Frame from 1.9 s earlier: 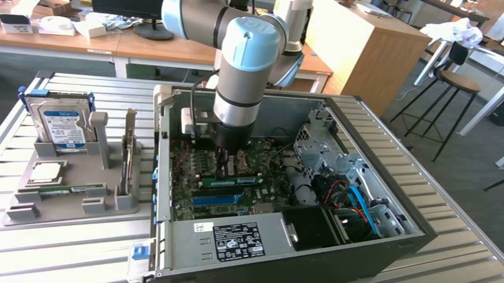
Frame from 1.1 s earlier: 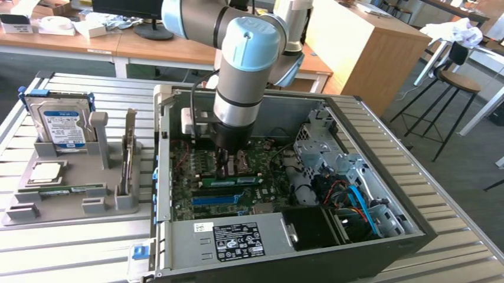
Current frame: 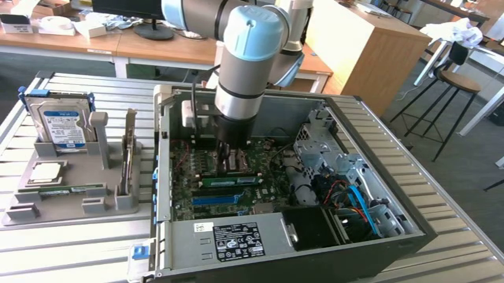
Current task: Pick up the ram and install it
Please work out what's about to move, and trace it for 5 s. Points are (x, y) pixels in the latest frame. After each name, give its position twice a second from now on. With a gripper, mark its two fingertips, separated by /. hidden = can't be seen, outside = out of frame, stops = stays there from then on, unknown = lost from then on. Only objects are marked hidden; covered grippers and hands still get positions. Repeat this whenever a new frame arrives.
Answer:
black two-finger gripper: (220, 174)/(220, 171) (221, 170)/(221, 168) (222, 167)/(222, 165) (223, 165)/(223, 163) (224, 164)/(224, 162) (225, 162)/(225, 160) (225, 161)/(225, 158) (225, 160)/(225, 157) (225, 160)/(225, 157) (229, 160)/(229, 157) (233, 160)/(233, 157)

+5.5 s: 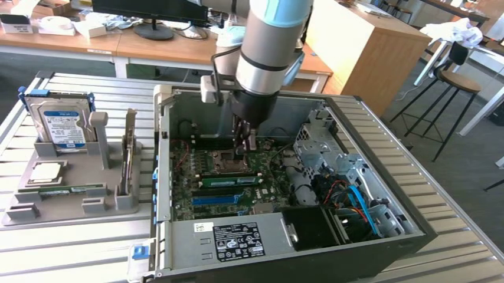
black two-finger gripper: (238, 160)/(238, 157) (242, 160)/(242, 157) (242, 160)/(242, 157) (242, 158)/(242, 156) (243, 156)/(243, 153) (244, 152)/(244, 150) (245, 149)/(245, 147) stops

